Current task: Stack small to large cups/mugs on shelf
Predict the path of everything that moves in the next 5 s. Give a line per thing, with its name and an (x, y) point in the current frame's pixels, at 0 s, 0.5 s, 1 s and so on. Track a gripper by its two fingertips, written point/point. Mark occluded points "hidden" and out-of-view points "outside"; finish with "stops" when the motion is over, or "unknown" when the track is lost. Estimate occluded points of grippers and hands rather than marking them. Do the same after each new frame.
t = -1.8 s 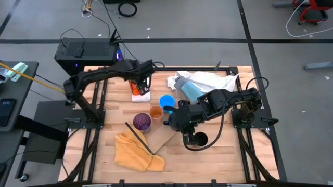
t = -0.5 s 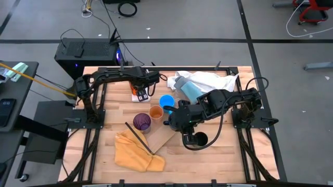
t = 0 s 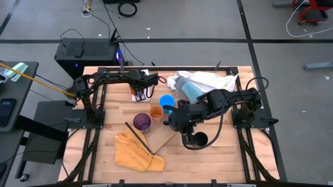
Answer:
translucent red-orange cup: (136, 85) (136, 86) (131, 90) (129, 92) (127, 87) (136, 70) (151, 91) (167, 120) (173, 129) (173, 127) (181, 133)
white rectangular pad: (140, 85) (140, 85) (135, 91) (133, 94) stops
robot's left gripper: (136, 85)/(138, 90) (139, 83)/(140, 88) (138, 87)/(138, 87) (137, 87)/(137, 88) (134, 83)/(134, 83) (138, 62)/(138, 62) (150, 79)/(150, 80) (166, 114)/(167, 114) (173, 123)/(173, 123) (170, 118)/(170, 119) (181, 122)/(181, 123)
robot's right gripper: (176, 131)/(175, 126) (175, 131)/(175, 126) (175, 131)/(175, 126) (175, 130)/(175, 125) (175, 128)/(174, 123) (183, 126)/(183, 122) (191, 111)/(191, 107) (205, 109)/(206, 105) (203, 108)/(204, 105) (202, 107)/(203, 104) (203, 105)/(204, 101)

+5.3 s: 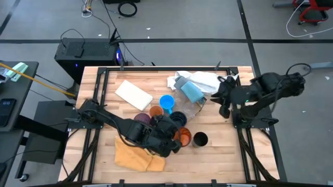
translucent red-orange cup: (182, 137) (173, 134) (171, 132) (171, 131) (171, 132) (169, 130) (168, 129) (168, 131) stops
robot's left gripper: (178, 128)/(179, 128) (168, 126)/(168, 127) (166, 126)/(166, 126) (166, 125)/(166, 125) (164, 127)/(164, 127) (161, 126)/(161, 126) (160, 125)/(160, 125) (160, 126)/(160, 126) stops
robot's right gripper: (210, 100)/(211, 97) (215, 95)/(216, 92) stops

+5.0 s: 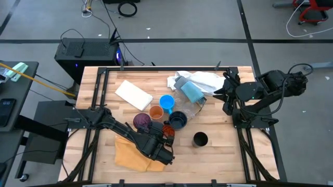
robot's left gripper: (159, 128)/(159, 129) (158, 127)/(158, 127) (158, 127)/(158, 127) (157, 126)/(160, 127) (155, 126)/(160, 128) (156, 125)/(160, 127) (158, 125)/(162, 127) (165, 115)/(169, 117) (162, 104)/(166, 107) (160, 101)/(164, 104) (157, 99)/(160, 102)
robot's right gripper: (213, 96)/(214, 93) (213, 97)/(214, 93) (213, 97)/(214, 94) (213, 97)/(214, 94) (213, 97)/(214, 94) (213, 98)/(214, 94) (213, 98)/(214, 94) (212, 110)/(212, 106) (199, 149)/(198, 146) (181, 155)/(179, 152) (175, 152)/(174, 148)

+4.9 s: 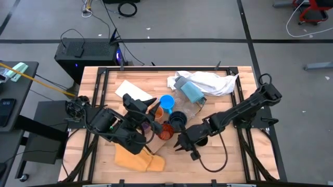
dark olive cup: (200, 140) (200, 140) (200, 140) (200, 140) (200, 140) hidden hidden hidden hidden (192, 141) (179, 145)
robot's right gripper: (176, 151)/(174, 148) (173, 146)/(172, 142) (171, 142)/(171, 138) (171, 140)/(170, 137) (171, 141)/(170, 138) (198, 148)/(195, 145) (202, 148)/(198, 142) (201, 149)/(197, 143) (200, 150)/(197, 144) (194, 148)/(193, 148) (186, 152)/(185, 151)

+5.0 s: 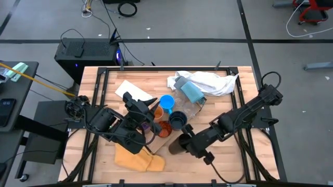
dark olive cup: (179, 145) (171, 146) (166, 149) (164, 149) (162, 148) (160, 147) (157, 145) (155, 144) stops
robot's left gripper: (157, 98)/(160, 101) (155, 97)/(158, 100) (155, 98)/(158, 101) (155, 98)/(158, 101) (152, 95)/(154, 98) (139, 83)/(142, 85) (129, 80)/(132, 83) stops
robot's right gripper: (186, 152)/(185, 151) (179, 154)/(179, 154) (175, 155)/(175, 155) (173, 157)/(173, 157) (169, 154)/(169, 154) (166, 152)/(166, 152) (163, 150)/(163, 150) (162, 150)/(162, 150) (161, 148)/(161, 148) (161, 148)/(160, 147) (161, 147)/(158, 145)

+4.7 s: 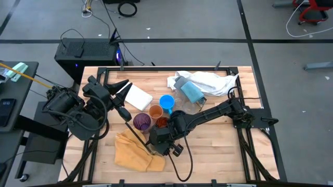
robot's right gripper: (161, 147)/(159, 146) (158, 148)/(156, 145) (158, 147)/(156, 144) (159, 146)/(156, 143) (159, 146)/(155, 143) (157, 144)/(154, 140) (188, 119)/(185, 114) (242, 96)/(239, 92) (252, 82)/(251, 79) (233, 102)/(232, 100) (221, 111)/(221, 111)

